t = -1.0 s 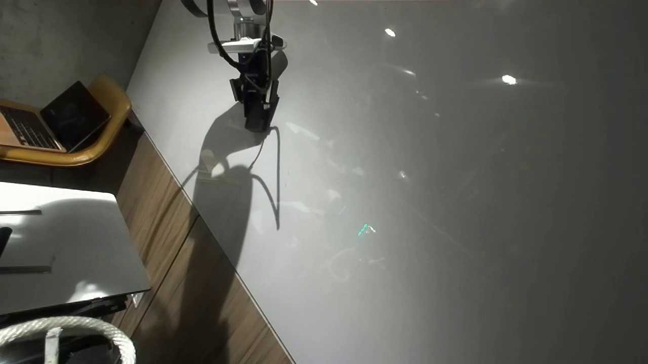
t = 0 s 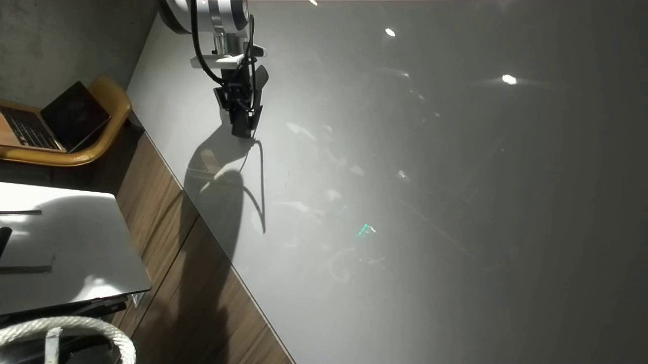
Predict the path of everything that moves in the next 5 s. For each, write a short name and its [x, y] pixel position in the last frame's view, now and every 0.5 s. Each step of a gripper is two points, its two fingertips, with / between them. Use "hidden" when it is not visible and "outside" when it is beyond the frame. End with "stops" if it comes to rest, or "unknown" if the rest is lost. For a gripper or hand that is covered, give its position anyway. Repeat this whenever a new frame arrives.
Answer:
black rectangular whiteboard eraser: [242, 115] [238, 103] [220, 98] [201, 115] [175, 137] [148, 164] [114, 193] [98, 213] [105, 220] [111, 228] [114, 232]
gripper: [250, 124]/[236, 124] [248, 112]/[233, 111] [228, 109]/[214, 108] [207, 129]/[193, 127] [181, 144]/[165, 139] [145, 183]/[128, 171] [99, 211]/[84, 196] [102, 226]/[89, 210] [106, 237]/[94, 220] [114, 239]/[99, 220] [122, 242]/[102, 215]

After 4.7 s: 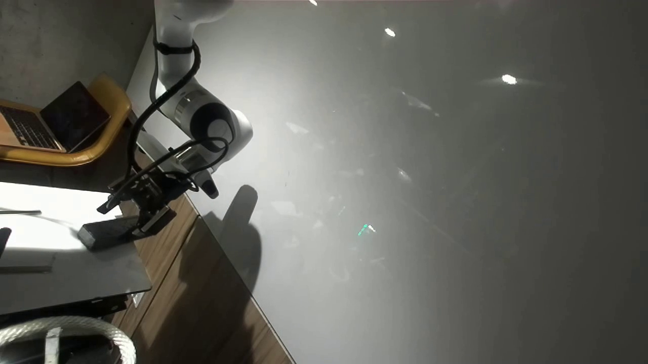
gripper: [121, 241]/[101, 215] [122, 242]/[102, 215] [111, 240]/[90, 213] [106, 231]/[84, 205] [122, 235]/[98, 214] [132, 195]/[104, 179] [129, 157]/[100, 142] [129, 148]/[100, 132] stops

